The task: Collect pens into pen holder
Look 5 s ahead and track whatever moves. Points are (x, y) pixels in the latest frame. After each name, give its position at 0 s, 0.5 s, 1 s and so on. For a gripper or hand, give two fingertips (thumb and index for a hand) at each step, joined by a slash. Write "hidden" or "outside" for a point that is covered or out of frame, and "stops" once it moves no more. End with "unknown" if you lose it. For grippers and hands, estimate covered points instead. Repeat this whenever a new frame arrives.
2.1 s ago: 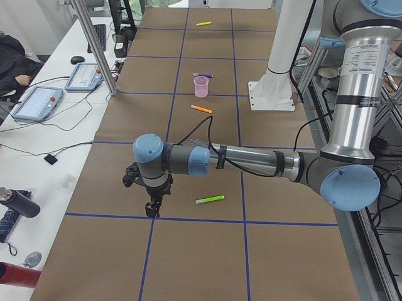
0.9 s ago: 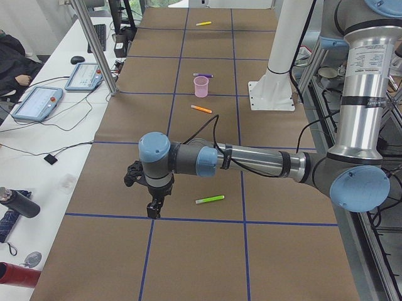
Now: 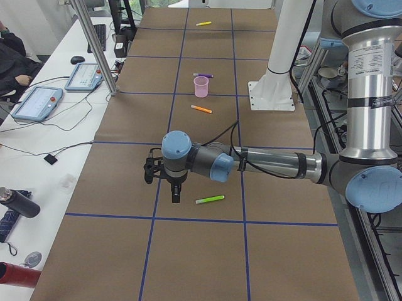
green pen: (210, 199) (210, 199) (210, 199) (210, 199) (210, 199) (210, 199) (210, 199) (210, 199) (210, 198) (209, 197) (202, 186)
green-handled reacher stick: hidden (25, 43) (24, 40) (22, 36) (25, 34) (28, 32) (29, 31) stops
hand on the left: (2, 25)/(0, 22) (4, 23)/(1, 20) (7, 19)/(4, 15) (10, 13)/(7, 9) (14, 13)/(10, 9) (17, 13)/(13, 9) (19, 13)/(15, 10) (20, 13)/(17, 10) (21, 14)/(19, 11) stops
robot's left gripper: (176, 199)/(177, 178) (192, 202)/(190, 184) (198, 201)/(195, 184) (201, 206)/(199, 189) (201, 209)/(199, 192) (201, 207)/(200, 192) (202, 206)/(201, 194) (203, 207)/(202, 196) (203, 206)/(202, 198) (203, 203)/(202, 200) (199, 192)/(199, 188)

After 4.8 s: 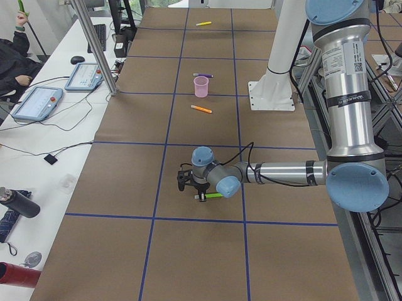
green pen: (209, 196) (189, 169) (169, 141) (159, 124) (154, 110) (148, 96) stops
hand on the left: (23, 15)/(21, 12) (23, 15)/(21, 12) (23, 15)/(21, 11) (22, 15)/(20, 11) (20, 14)/(17, 11) (18, 14)/(15, 11) (17, 11)/(15, 8) (15, 13)/(11, 10) (13, 14)/(9, 10) (11, 14)/(8, 11) (10, 14)/(7, 11)
robot's left gripper: (201, 198)/(201, 195) (187, 176)/(187, 173) (159, 143)/(160, 140) (140, 113)/(141, 110) (137, 96)/(138, 93) (139, 92)/(140, 89) stops
robot's right gripper: (202, 4)/outside (202, 4)/outside (203, 7)/(201, 3) (203, 11)/(201, 6) (201, 17)/(198, 13) (200, 23)/(196, 18) (201, 24)/(197, 19) (201, 24)/(198, 21) stops

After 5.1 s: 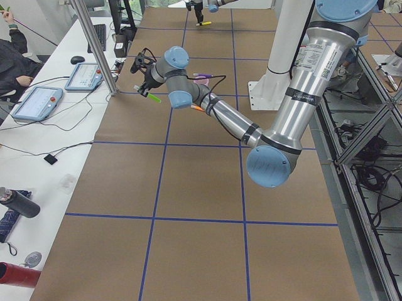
green pen: (148, 94) (148, 94) (149, 92) (154, 87) (160, 81) (182, 70) (188, 71) (193, 73) (196, 77) (199, 81) (200, 83)
yellow pen: (203, 24) (203, 24) (203, 23) (199, 20) (196, 18) (194, 16) (194, 15) (194, 14) (193, 14) (192, 13) (188, 8)
green-handled reacher stick: (29, 29) (27, 32) (25, 35) (23, 36) (22, 36) (20, 35) (20, 35) (21, 35) (25, 31) (30, 27) (28, 29)
robot's left gripper: (139, 93)/(141, 90) (139, 93)/(141, 90) (139, 92)/(141, 89) (140, 88)/(141, 85) (154, 78)/(155, 76) (176, 68)/(177, 65) (183, 67)/(184, 65) (187, 70)/(188, 68) (191, 72)/(192, 70) (191, 74)/(193, 69) (191, 69)/(196, 57)
robot's right gripper: (201, 26)/(199, 24) (200, 25)/(200, 25) (199, 25)/(198, 25) (194, 22)/(194, 21) (192, 18)/(191, 18) (190, 17)/(189, 16) (189, 15)/(188, 14) (189, 15)/(188, 14) (188, 14)/(188, 14) (188, 13)/(187, 13) (183, 8)/(183, 7)

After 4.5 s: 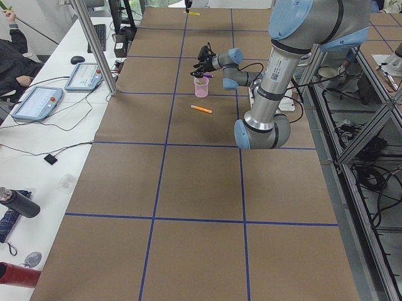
yellow pen: (192, 13) (188, 8) (183, 2) (179, 6) (174, 13) (179, 29) (187, 48) (195, 67) hidden hidden hidden
green-handled reacher stick: (30, 26) (28, 29) (26, 32) (18, 28) (8, 22) (6, 23) (8, 26) (10, 30) (22, 27) (31, 25) (24, 29)
robot's left gripper: (191, 73)/(194, 68) (190, 69)/(196, 57) (182, 77)/(187, 66) (179, 88)/(183, 76) (183, 99)/(187, 87) (182, 108)/(187, 97) (181, 113)/(186, 102) stops
robot's right gripper: (187, 13)/(187, 13) (183, 7)/(182, 7) outside outside (169, 7)/(169, 7) (171, 28)/(170, 28) (181, 49)/(180, 49) (191, 63)/(190, 63) (194, 69)/(193, 68) (194, 70)/(192, 69) (197, 67)/(191, 63)

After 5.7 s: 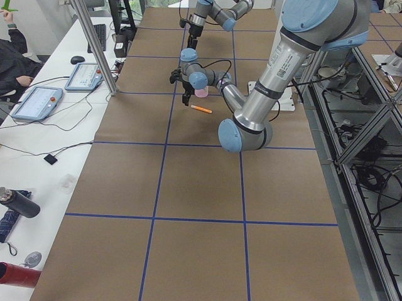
orange pen: (201, 109) (201, 109) (201, 109) (201, 109) (201, 109) (201, 109) (201, 109) (201, 108) (196, 102) (189, 93) (185, 85)
green-handled reacher stick: (15, 34) (19, 34) (22, 34) (20, 34) (19, 34) (18, 34) (20, 34) (26, 30) (22, 31) (18, 32) (30, 25)
robot's left gripper: (187, 106)/(193, 95) (188, 110)/(194, 100) (192, 110)/(198, 100) (195, 110)/(200, 103) (195, 112)/(199, 105) (195, 111)/(198, 106) (196, 111)/(199, 107) (197, 109)/(198, 107) (192, 104)/(193, 102) (182, 93)/(183, 91) (179, 85)/(180, 83)
robot's right gripper: (189, 57)/(187, 52) (192, 55)/(193, 49) (195, 58)/(197, 51) (196, 60)/(198, 53) (197, 61)/(198, 54) (197, 61)/(198, 54) (197, 61)/(198, 54) (197, 61)/(198, 54) (197, 61)/(198, 54) (197, 68)/(198, 61) (196, 75)/(197, 68)

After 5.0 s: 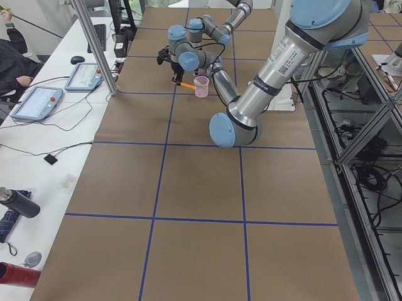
orange pen: (185, 85) (184, 83) (184, 83) (184, 83) (184, 83) (184, 83) (184, 82) (186, 71) (186, 64) (191, 66) (197, 71)
purple pen: (203, 75) (203, 75) (203, 75) (203, 75) (203, 75) (203, 75) (203, 74) (197, 67) (192, 61) (188, 55) (185, 50)
green-handled reacher stick: (31, 24) (15, 32) (19, 30) (27, 28) (21, 30) (17, 32) (27, 27) (21, 36) stops
robot's left gripper: (179, 85)/(180, 83) (179, 83)/(180, 81) (178, 83)/(179, 81) (178, 83)/(179, 81) (178, 83)/(179, 81) (178, 83)/(179, 81) (178, 83)/(179, 81) (179, 73)/(180, 71) (179, 60)/(180, 58) (189, 67)/(190, 64) (191, 70)/(192, 68)
robot's right gripper: (196, 75)/(197, 68) (196, 77)/(196, 70) (196, 76)/(197, 73) (196, 76)/(197, 73) (197, 77)/(197, 73) (197, 77)/(197, 74) (197, 76)/(197, 75) (192, 70)/(192, 69) (188, 64)/(188, 63) (183, 57)/(183, 56) (178, 49)/(178, 48)

